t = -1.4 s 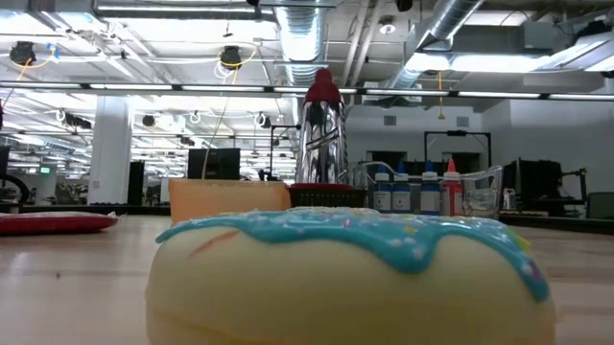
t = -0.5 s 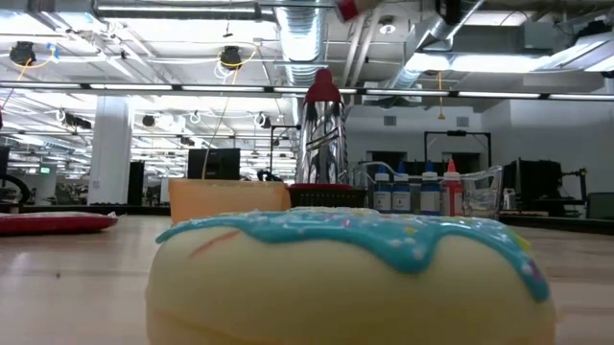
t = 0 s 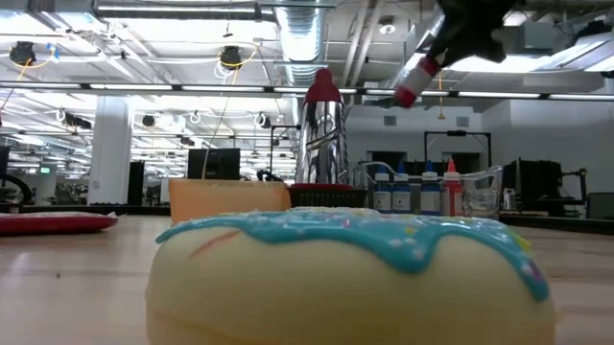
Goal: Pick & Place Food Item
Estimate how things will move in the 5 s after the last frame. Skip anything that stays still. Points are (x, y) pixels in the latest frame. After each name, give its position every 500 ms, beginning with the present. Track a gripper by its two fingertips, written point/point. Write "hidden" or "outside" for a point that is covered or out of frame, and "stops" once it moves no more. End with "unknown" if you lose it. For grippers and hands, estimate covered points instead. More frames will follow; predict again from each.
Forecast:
red squeeze bottle with white label: (420, 76) (415, 111) (411, 147) (406, 174) (404, 181) (407, 185) (414, 194) stops
robot's left gripper: outside outside outside outside outside outside outside outside outside (214, 13)/outside (55, 103)/(70, 87)
robot's right gripper: (431, 57)/(436, 65) (408, 104)/(413, 108) (404, 140)/(409, 142) (405, 159)/(411, 160) (401, 162)/(408, 164) (401, 162)/(409, 164) (411, 179)/(420, 181) (404, 179)/(417, 182) (402, 169)/(418, 173) (402, 114)/(417, 123) (400, 22)/(410, 40)

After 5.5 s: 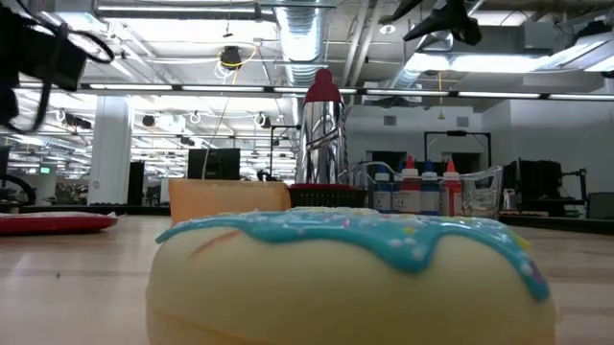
red snack packet: (50, 223) (53, 223) (79, 198) (143, 134) (225, 130) (238, 178) (241, 192) (244, 206) (247, 218) stops
robot's left gripper: outside outside outside (129, 99)/(129, 99) (229, 109)/(229, 109) (237, 171)/(237, 171) (237, 150)/(249, 145) (239, 50)/(243, 32) (195, 32)/(189, 7) (236, 129)/(243, 104) (273, 174)/(292, 157)
robot's right gripper: (394, 23)/(404, 40) (393, 21)/(403, 39) (393, 20)/(403, 38) (393, 12)/(403, 31) (391, 8)/(401, 28) (391, 9)/(401, 28) (391, 9)/(401, 28) (403, 22)/(415, 47) (365, 35)/(381, 64) outside/(420, 24) outside

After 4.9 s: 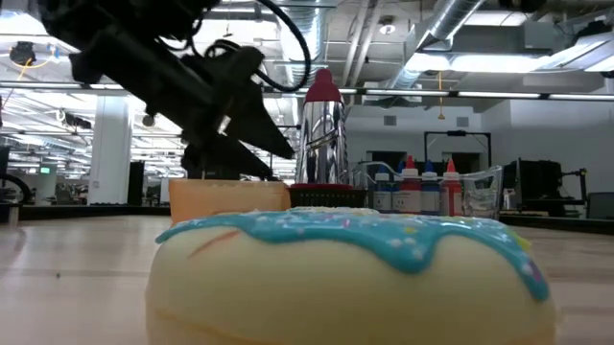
pale green frosted donut: hidden hidden hidden hidden hidden (328, 190) (319, 126) (313, 173) (316, 179) stops
robot's left gripper: (270, 171)/(289, 152) (295, 188)/(318, 179) (293, 196)/(314, 188) (294, 207)/(315, 201) (305, 221)/(325, 215) (316, 195)/(325, 191) (308, 121)/(315, 118) (307, 160)/(312, 162) (311, 170)/(315, 173) stops

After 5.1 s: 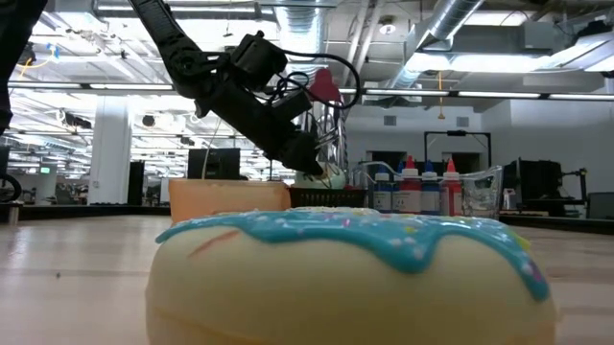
pale green frosted donut: (320, 179) (319, 197) (319, 197) (319, 197) (319, 197) hidden hidden hidden (319, 197) stops
white frosted donut: (334, 226) (334, 226) (334, 226) (334, 226) (334, 226) (334, 226) (335, 219) (337, 218) (346, 162) (326, 160) (320, 181)
robot's left gripper: (313, 167)/(320, 171) (313, 167)/(321, 171) (329, 121)/(334, 119) (309, 97)/(295, 80) (327, 149)/(315, 140) (350, 205)/(345, 206) (339, 223)/(331, 224) (340, 221)/(336, 218) (353, 166)/(357, 161) (319, 144)/(326, 145) (318, 174)/(323, 178)

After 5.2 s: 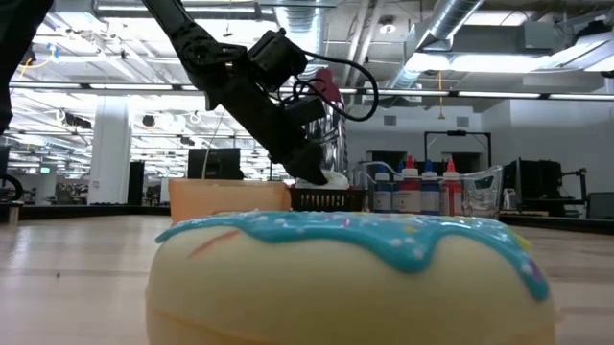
blue frosted donut with sprinkles: (351, 293) (351, 293) (351, 293) (351, 293) (351, 293) (351, 293) (351, 293) (345, 292) (335, 283) (355, 240) (368, 181)
robot's left gripper: (317, 175)/(323, 180) (317, 177)/(324, 183) (313, 176)/(321, 183) (309, 167)/(317, 174) (318, 115)/(320, 107) (286, 46)/outside (388, 121)/(351, 15) (366, 245)/(324, 224) (351, 248)/(314, 226) (383, 211)/(381, 192) (355, 164)/(363, 161)

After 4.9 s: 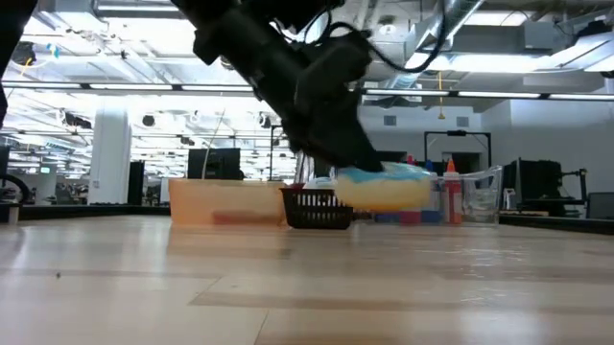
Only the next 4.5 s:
blue frosted donut with sprinkles: (383, 188) (311, 153) (317, 184) (319, 192) stops
robot's left gripper: (371, 174)/(380, 169) (301, 144)/(308, 143) (313, 158)/(318, 159) (317, 150)/(322, 149) (327, 140)/(329, 133) (250, 103)/(247, 88) (188, 90)/(179, 73) (160, 94)/(147, 78) (164, 91)/(154, 77) (166, 102)/(156, 89)
robot's right gripper: outside outside outside outside outside outside outside outside outside outside/(370, 7)

